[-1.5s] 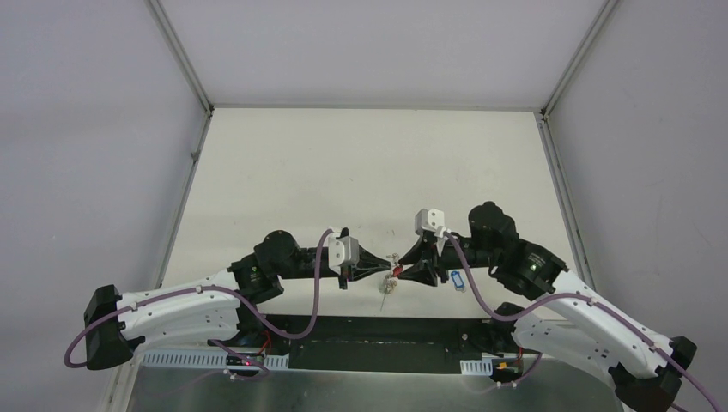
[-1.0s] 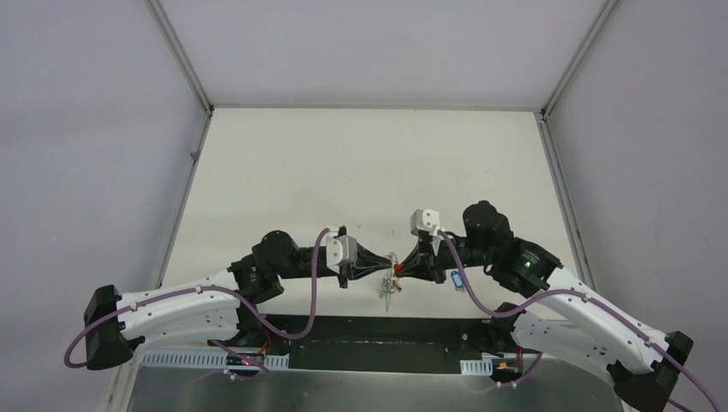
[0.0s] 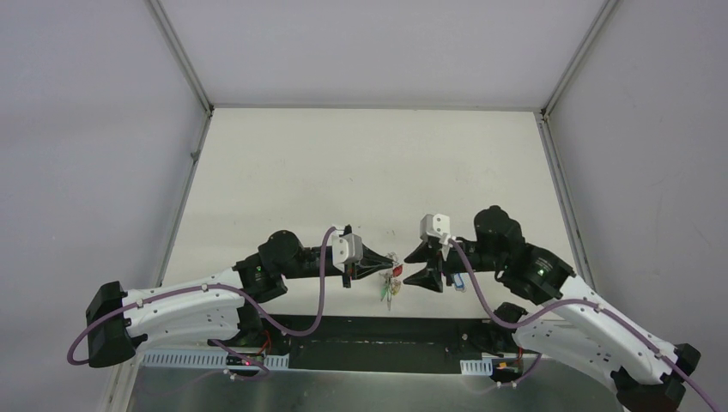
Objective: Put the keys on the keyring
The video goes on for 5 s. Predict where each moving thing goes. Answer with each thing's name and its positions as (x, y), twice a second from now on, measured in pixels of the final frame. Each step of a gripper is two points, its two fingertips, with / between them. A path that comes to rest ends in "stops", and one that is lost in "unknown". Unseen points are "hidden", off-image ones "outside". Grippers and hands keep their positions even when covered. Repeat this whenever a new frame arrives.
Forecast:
robot's right gripper: (402, 280)/(403, 263) (396, 269)/(397, 252) (393, 269)/(394, 253) (395, 274)/(396, 252) (391, 265)/(391, 263) (392, 267)/(392, 267) (394, 269)/(394, 269) (395, 270)/(395, 270) (395, 271)/(395, 269) (401, 278)/(404, 255) (393, 271)/(394, 254)

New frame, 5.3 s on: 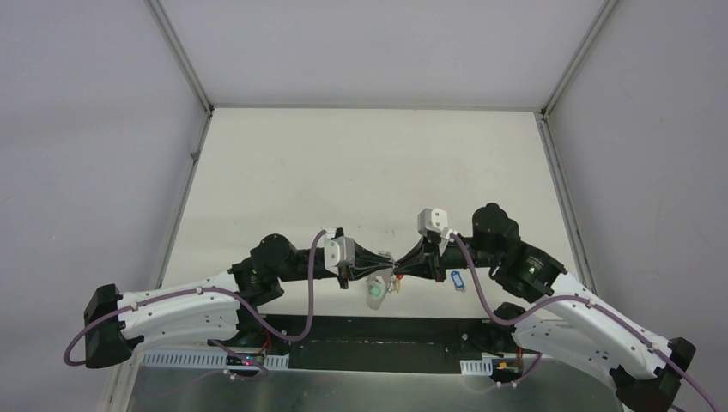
large metal keyring: (380, 280) (371, 277) (377, 276) (384, 270) (381, 245) (406, 205) (416, 231) (408, 247) (405, 252) (400, 252) (388, 253)
key with red tag: (398, 275) (397, 277) (391, 267) hidden hidden hidden (406, 237) (393, 258) (378, 265) (373, 265) (358, 264)
key with green tag: (375, 289) (383, 272) (387, 285) hidden (364, 270) (400, 225) hidden hidden hidden (431, 230) (418, 233)
key with yellow tag: (395, 286) (390, 285) (385, 282) hidden hidden hidden (413, 242) (402, 263) (395, 272) (390, 272) (377, 273)
key with black tag: hidden hidden (382, 288) hidden (356, 263) (394, 223) (435, 208) (431, 218) (425, 220) (424, 221) hidden
robot's left gripper: (391, 262)/(391, 262) (392, 261)/(392, 261) (392, 254)/(392, 254) (382, 249)/(382, 249) (380, 218)/(380, 218) (402, 183)/(402, 183) (400, 223)/(400, 223) (373, 229)/(395, 244) (346, 236)/(374, 238) (352, 249)/(380, 248) (346, 248)/(374, 246)
robot's right gripper: (394, 267)/(394, 267) (390, 269)/(390, 268) (393, 275)/(395, 255) (397, 274)/(405, 241) (396, 236)/(419, 217) (425, 208)/(449, 206) (422, 226)/(445, 227) (420, 241)/(444, 248) (419, 247)/(444, 257) (411, 241)/(434, 250) (389, 248)/(408, 254)

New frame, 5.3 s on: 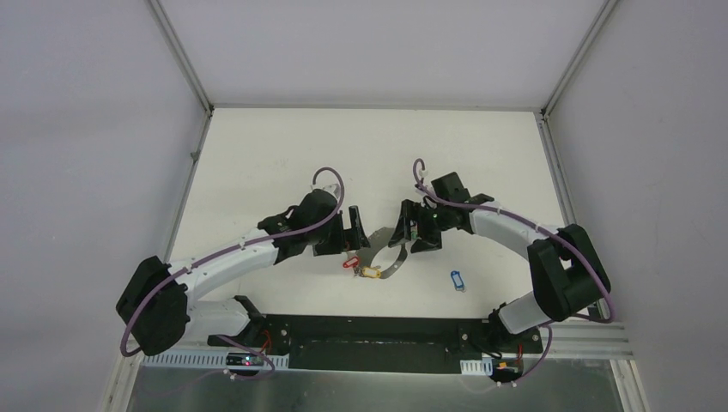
large metal keyring: (382, 253) (381, 253) (381, 253) (381, 253) (381, 253) (381, 253) (376, 249) (373, 255) (377, 266) (385, 272) (386, 276)
key with red tag: (350, 262) (350, 262) (350, 262) (350, 262) (350, 262) (350, 262) (344, 265) hidden (396, 247) stops
key with green tag: (413, 233) (413, 233) (414, 235) (414, 236) (414, 236) (414, 236) (410, 240) (400, 272) (381, 296) (378, 306) (378, 310)
key with yellow tag: (370, 272) (370, 272) (370, 272) (370, 272) (370, 272) (370, 272) (362, 277) hidden (400, 247) (397, 246) (394, 242)
key with black tag: hidden hidden hidden hidden hidden hidden hidden (386, 297) (377, 302) (379, 310) (379, 312)
robot's left gripper: (341, 249)/(368, 245) (350, 244)/(369, 241) (358, 228)/(369, 228) (363, 234)/(371, 235) (363, 239)/(370, 241) (367, 242)/(367, 242) (366, 235)/(366, 235) (365, 236)/(365, 236) (379, 256)/(379, 256) (388, 257)/(388, 257) (390, 260)/(390, 260)
robot's right gripper: (389, 244)/(409, 250) (390, 237)/(409, 243) (391, 238)/(410, 244) (392, 238)/(411, 244) (393, 238)/(411, 244) (394, 239)/(413, 244) (399, 233)/(419, 237) (409, 235)/(427, 229) (411, 244)/(423, 220) (399, 252)/(401, 236) (392, 265)/(391, 255)

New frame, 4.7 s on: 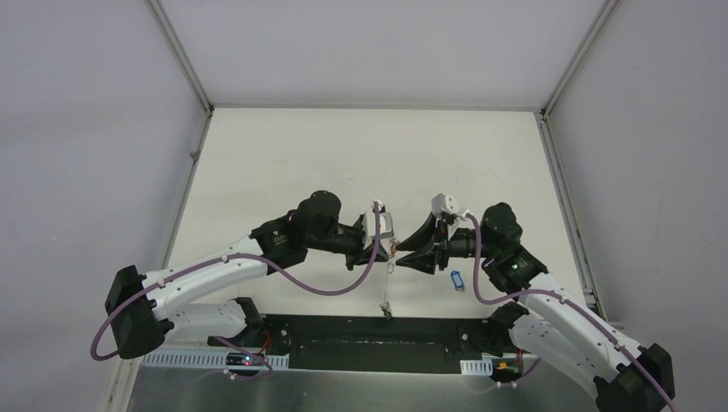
large metal keyring: (388, 273) (386, 277) (387, 277) (389, 276) (392, 277) (390, 275) (390, 273) (391, 272) (394, 272) (394, 256) (403, 220)
key with green tag: (386, 310) (377, 312) (376, 312) (378, 310) (378, 311) (379, 311) (385, 310) (389, 310) (397, 310) (386, 294) (382, 250)
key with black tag: (387, 313) (377, 315) (378, 315) (380, 314) (380, 315) (380, 314) (385, 313) (390, 312) (399, 313) (387, 297) (382, 251)
robot's left gripper: (389, 259)/(389, 259) (391, 262)/(391, 262) (390, 261)/(390, 264) (378, 256)/(379, 267) (385, 255)/(387, 264) (390, 261)/(390, 262) (389, 263)/(389, 263) (390, 262)/(390, 262) (389, 258)/(390, 264) (364, 222)/(380, 254) (337, 234)/(364, 250)
robot's right gripper: (395, 261)/(395, 249) (389, 264)/(389, 260) (390, 262)/(390, 262) (393, 264)/(393, 264) (393, 262)/(393, 262) (392, 262)/(392, 262) (392, 264)/(393, 255) (391, 262)/(391, 257) (391, 260)/(391, 260) (393, 243)/(393, 243) (408, 201)/(408, 201)

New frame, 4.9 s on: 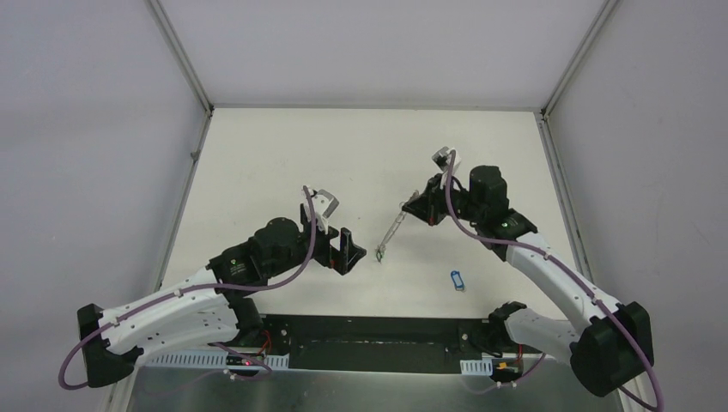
large metal keyring: (398, 222) (425, 210) (459, 208) (471, 209) (468, 223) (468, 225) (465, 228) (461, 234) stops
key with red tag: hidden (452, 212) (480, 228) (483, 238) (492, 257) (494, 261) stops
key with green tag: (379, 254) (397, 231) (425, 204) (442, 202) (438, 203) (439, 203) (451, 213) (475, 232) hidden hidden hidden
key with black tag: (379, 256) (396, 228) hidden (446, 191) hidden hidden hidden hidden hidden hidden hidden
key with blue tag: (457, 280) (457, 280) (457, 280) (457, 280) (457, 280) (454, 281) (448, 285) (443, 290) stops
robot's left gripper: (338, 232)/(364, 250) (345, 251)/(374, 258) (401, 259)/(428, 264) (444, 276)/(470, 283) (447, 281)/(471, 288) (449, 281)/(464, 287) (439, 285)/(439, 285) (402, 279)/(402, 279) (426, 286)/(435, 288) (431, 290)/(439, 292) (434, 294)/(437, 294)
robot's right gripper: (403, 206)/(403, 206) (435, 193)/(435, 193) (469, 199)/(469, 199) (488, 202)/(488, 202) (487, 216)/(487, 216) (486, 219)/(486, 219) (486, 218)/(486, 218) (476, 219)/(476, 219) (471, 220)/(471, 220) stops

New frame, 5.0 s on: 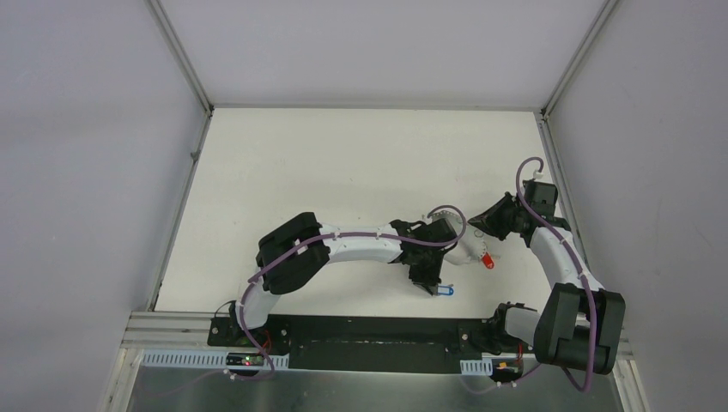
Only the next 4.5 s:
large metal keyring: (458, 237) (454, 231) (441, 226) (425, 225) (416, 231) (414, 245) (411, 259) (407, 264) stops
key with red tag: (488, 261) (484, 249) (467, 226) (441, 204) (424, 202) (418, 217) (412, 232) hidden hidden hidden
key with green tag: hidden (421, 228) (416, 236) (408, 253) (405, 269) (406, 285) (407, 301) stops
key with yellow tag: hidden (482, 234) (468, 223) (440, 202) (423, 199) (417, 215) (411, 230) hidden hidden hidden
key with black tag: hidden (429, 226) (422, 235) (410, 251) (405, 267) (407, 284) (408, 300) stops
key with blue tag: (442, 290) (419, 273) (386, 249) (364, 234) (362, 232) (377, 243) (391, 253) hidden hidden hidden
robot's left gripper: (435, 294)/(437, 294) (427, 288)/(427, 288) (355, 225)/(355, 225) (343, 217)/(343, 217) (370, 226)/(370, 226) (384, 238)/(384, 238) (393, 247)/(393, 247) (400, 245)/(400, 245) (402, 251)/(402, 251) (401, 255)/(401, 255)
robot's right gripper: (470, 220)/(470, 220) (468, 218)/(468, 218) (438, 205)/(438, 205) (427, 201)/(427, 201) (418, 220)/(418, 220) (414, 234)/(414, 234) (411, 246)/(411, 246) (408, 254)/(408, 254) stops

